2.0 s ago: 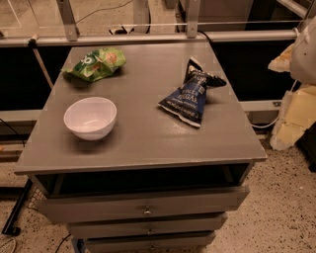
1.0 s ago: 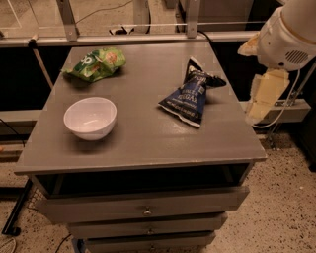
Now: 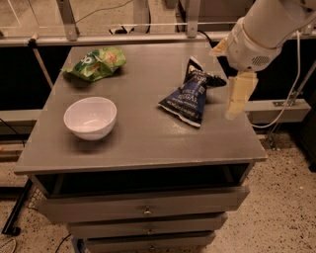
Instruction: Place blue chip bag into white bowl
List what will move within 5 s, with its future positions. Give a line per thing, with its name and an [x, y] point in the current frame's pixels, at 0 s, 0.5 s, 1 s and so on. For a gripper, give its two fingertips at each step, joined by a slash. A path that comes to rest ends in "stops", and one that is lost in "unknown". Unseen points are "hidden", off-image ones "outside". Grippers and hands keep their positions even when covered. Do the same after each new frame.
blue chip bag: [192, 94] [192, 94] [192, 94] [192, 95] [193, 95] [199, 90] [207, 80] [208, 70] [194, 64] [171, 57] [143, 55]
robot gripper with yellow fingers: [210, 54]/[230, 118] [197, 56]/[221, 117] [184, 58]/[212, 116] [182, 73]/[203, 115] [180, 87]/[195, 114] [188, 89]/[195, 100] [194, 79]/[198, 85] [195, 68]/[199, 75] [182, 62]/[187, 69] [163, 55]/[168, 62] [136, 54]/[144, 60]

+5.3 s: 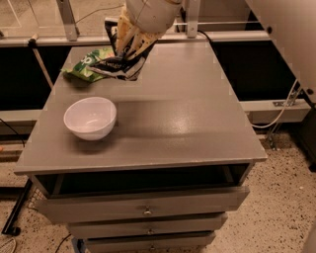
blue chip bag: [123, 54] [122, 57] [108, 63] [88, 72] [68, 82] [64, 88] [64, 92] [67, 94] [71, 95] [74, 97] [76, 98]
robot gripper with yellow fingers: [119, 53]/[127, 59] [117, 57]/[125, 63] [103, 64]/[111, 70] [84, 74]/[93, 79] [66, 85]/[76, 88] [60, 89]/[70, 94] [60, 94]/[71, 98] [62, 95]/[73, 99] [67, 97]/[77, 101] [69, 99]/[80, 103] [72, 100]/[82, 104]

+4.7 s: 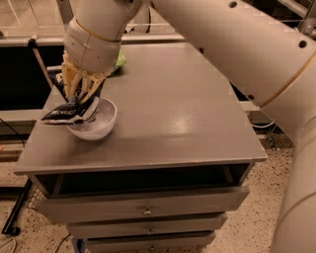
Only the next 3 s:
blue chip bag: [75, 98] [76, 98] [75, 98] [77, 98] [85, 100] stops
robot gripper with yellow fingers: [70, 99]/[80, 103] [71, 100]/[82, 104] [70, 99]/[80, 103] [59, 93]/[89, 106] [27, 72]/[117, 113] [38, 72]/[124, 113] [63, 68]/[143, 113]

